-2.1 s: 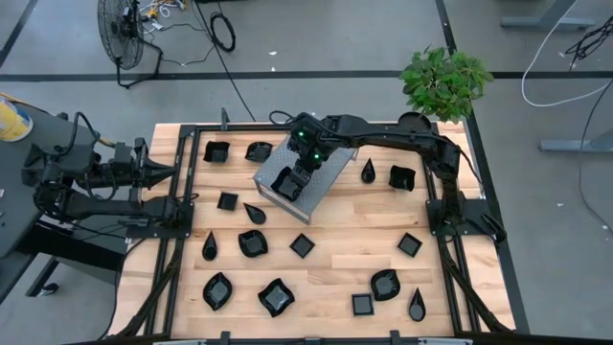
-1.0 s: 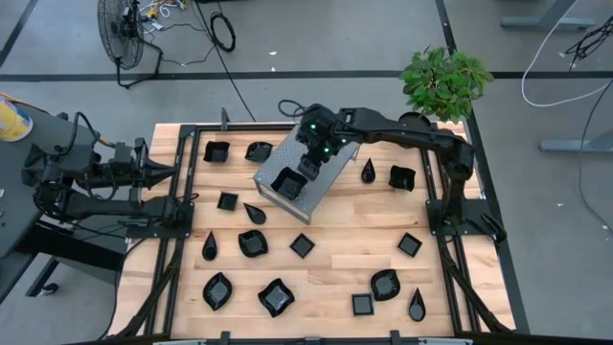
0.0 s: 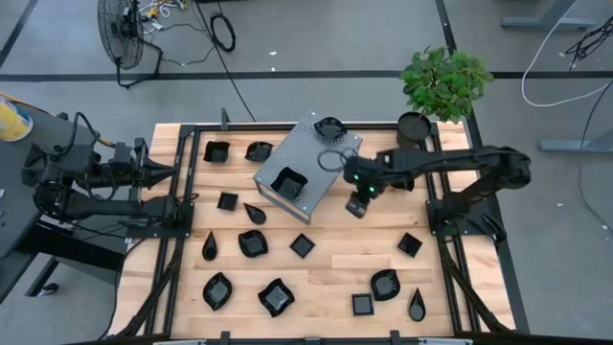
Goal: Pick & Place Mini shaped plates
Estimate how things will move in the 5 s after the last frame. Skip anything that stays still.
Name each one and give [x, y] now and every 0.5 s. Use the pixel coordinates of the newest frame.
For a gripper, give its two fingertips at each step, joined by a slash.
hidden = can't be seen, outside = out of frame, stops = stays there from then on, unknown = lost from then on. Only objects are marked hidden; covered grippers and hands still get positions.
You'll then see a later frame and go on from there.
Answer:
robot's right gripper: [354, 204]/[358, 197] [382, 205]/[387, 197] [392, 187]/[396, 180] [393, 190]/[398, 182] [392, 193]/[397, 182] [397, 200]/[405, 190] [393, 200]/[405, 196] [405, 188]/[418, 190] [408, 180]/[421, 184] [387, 181]/[399, 181] [387, 177]/[399, 179]

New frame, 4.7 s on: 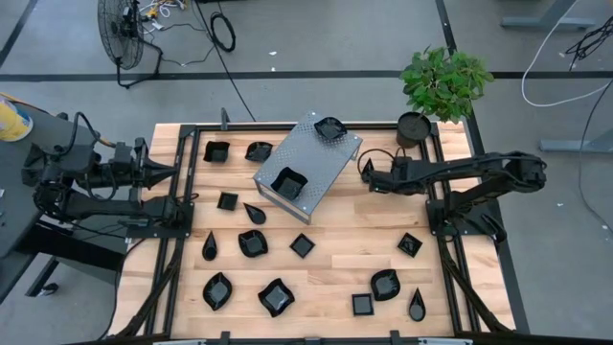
black wavy square bowl: [402, 178] [402, 178] [402, 178] [402, 178] [402, 176] [397, 168] [377, 159] [337, 155] [303, 166] [291, 173] [289, 176]
robot's right gripper: [390, 181]/[402, 182] [387, 176]/[398, 178] [386, 176]/[395, 177] [390, 177]/[390, 177] [385, 176]/[385, 176] [387, 174]/[387, 174] [369, 169]/[369, 169] [341, 172]/[341, 172] [317, 183]/[317, 183] [302, 189]/[302, 189] [301, 187]/[301, 187]

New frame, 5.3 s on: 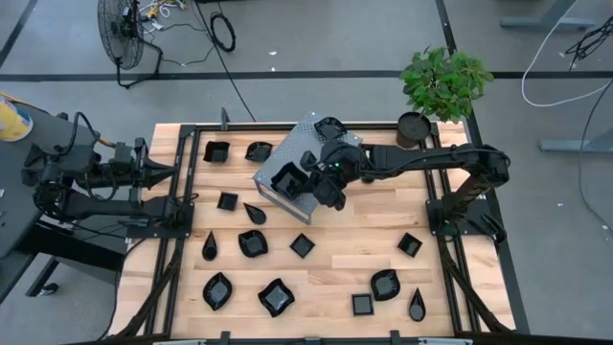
robot's right gripper: [301, 191]/[300, 190] [301, 188]/[301, 188] [299, 190]/[299, 190] [299, 189]/[298, 188] [300, 190]/[297, 186] [302, 193]/[295, 184] [305, 211]/[299, 200] [325, 234]/[317, 224] [336, 227]/[335, 216] [364, 222]/[369, 215] [375, 183]/[384, 181]

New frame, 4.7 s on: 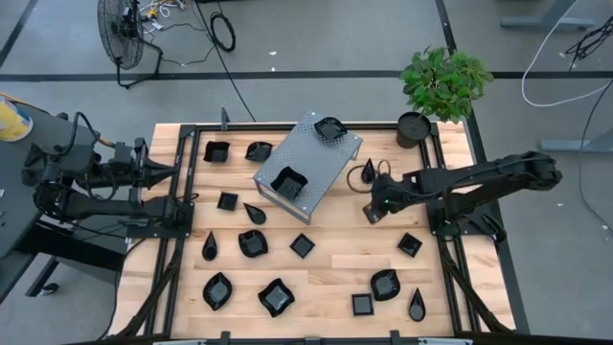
black teardrop dish: [368, 172] [368, 172] [368, 172] [368, 172] [367, 173] [365, 174] [361, 173] [356, 170] [352, 167] [325, 161] [309, 159]
robot's right gripper: [371, 209]/[378, 205] [377, 174]/[386, 173] [369, 173]/[378, 171] [365, 175]/[373, 174] [366, 176]/[369, 175] [365, 177]/[365, 177] [372, 174]/[372, 174] [381, 171]/[381, 171] [364, 166]/[364, 166] [332, 159]/[332, 159] [313, 157]/[313, 157]

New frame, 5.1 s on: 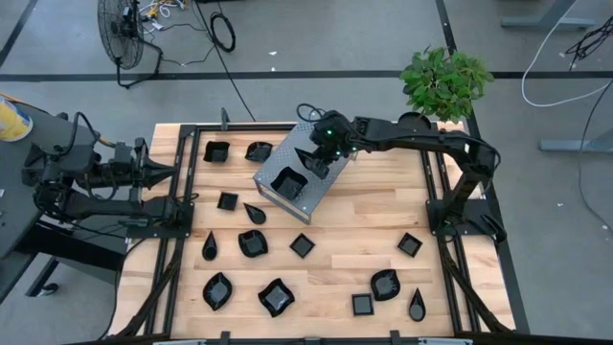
robot's right gripper: [312, 156]/[312, 156] [309, 158]/[309, 158] [308, 162]/[308, 162] [307, 162]/[307, 162] [307, 163]/[307, 163] [306, 163]/[307, 163] [305, 164]/[307, 162] [303, 162]/[309, 156] [306, 161]/[313, 154] [318, 193]/[322, 183] [354, 227]/[354, 215]

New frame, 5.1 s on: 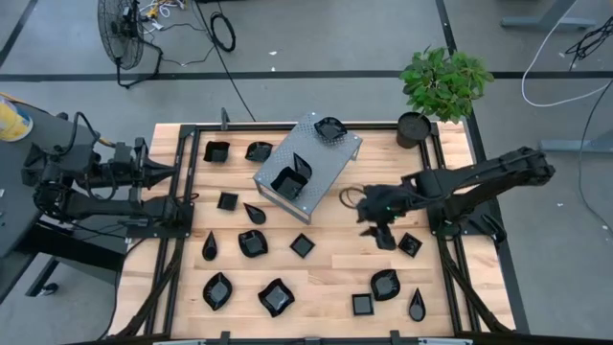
black leaf-shaped dish: [385, 285] [385, 285] [385, 285] [385, 285] [385, 285] [386, 286] [376, 273] [357, 238] [337, 188] [335, 161] [333, 133]
robot's right gripper: [361, 235]/[359, 223] [369, 252]/[365, 241] [371, 270]/[365, 259] [376, 278]/[369, 268] [381, 283]/[373, 274] [377, 279]/[377, 278] [375, 270]/[374, 270] [358, 228]/[358, 228] [339, 162]/[339, 162] [333, 127]/[333, 127] [335, 109]/[335, 109]

